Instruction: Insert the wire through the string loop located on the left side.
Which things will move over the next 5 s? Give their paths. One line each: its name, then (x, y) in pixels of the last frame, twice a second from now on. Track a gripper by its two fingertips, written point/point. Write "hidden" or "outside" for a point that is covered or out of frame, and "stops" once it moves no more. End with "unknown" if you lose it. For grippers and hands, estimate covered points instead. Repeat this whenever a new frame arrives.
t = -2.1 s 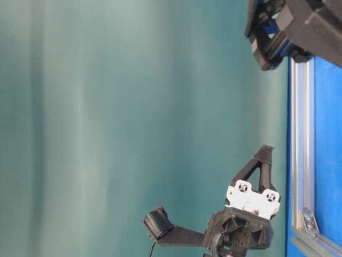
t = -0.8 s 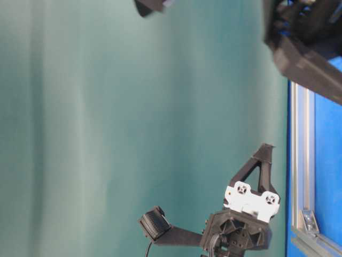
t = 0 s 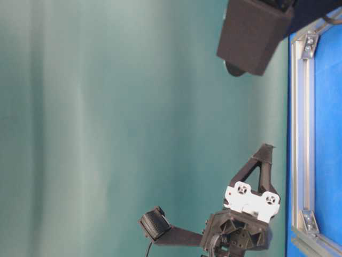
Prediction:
black wire with USB plug: hidden hidden hidden hidden hidden hidden hidden hidden hidden (336, 193) (340, 230)
right gripper: outside outside outside outside outside outside outside outside outside (336, 174)/(329, 178) (341, 200)/(338, 202)

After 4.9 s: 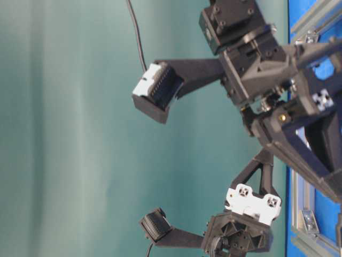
left gripper: (274, 148)/(269, 146) (274, 148)/(269, 146) (274, 148)/(269, 146) (274, 148)/(269, 146) (274, 148)/(269, 146) (274, 148)/(269, 146) (274, 148)/(269, 147) (274, 153)/(269, 151) (283, 196)/(278, 194) outside outside

